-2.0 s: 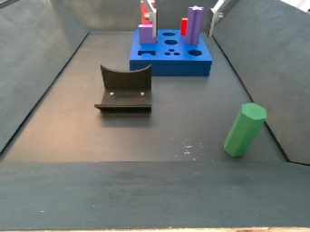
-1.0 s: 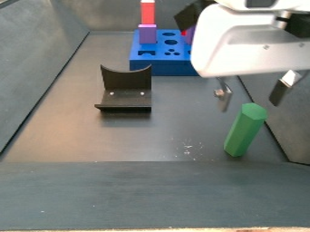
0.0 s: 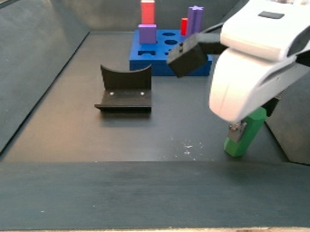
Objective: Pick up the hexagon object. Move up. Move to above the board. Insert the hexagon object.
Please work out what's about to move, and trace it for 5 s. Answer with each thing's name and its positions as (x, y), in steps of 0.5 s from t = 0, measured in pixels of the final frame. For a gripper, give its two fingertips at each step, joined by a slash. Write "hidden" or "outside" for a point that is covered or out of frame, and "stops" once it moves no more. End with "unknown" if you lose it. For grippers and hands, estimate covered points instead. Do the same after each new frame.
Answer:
green hexagonal peg: (245, 130) (248, 128) (250, 124) (255, 118) (260, 112) (275, 106) (296, 98) (304, 85) (307, 82) stops
gripper: (237, 137)/(263, 115) (243, 136)/(259, 122) (246, 131)/(258, 121) (250, 135)/(261, 125) (255, 124)/(267, 114) (276, 114)/(288, 104) (307, 98)/outside outside outside stops

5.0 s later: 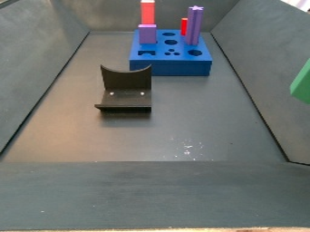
green hexagonal peg: (307, 81) (307, 81) (307, 81) (307, 81) (307, 81) (296, 49) (255, 13) (217, 2) hidden hidden hidden
gripper: outside outside outside outside outside (300, 36)/outside outside outside outside outside outside

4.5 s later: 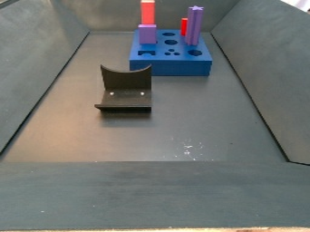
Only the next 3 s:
green hexagonal peg: hidden hidden (201, 3) (200, 15) (199, 29) (199, 33) (199, 38)
gripper: outside outside outside (193, 13)/(208, 13) (191, 29)/(205, 29) (192, 33)/(205, 33) (192, 40)/(205, 40)

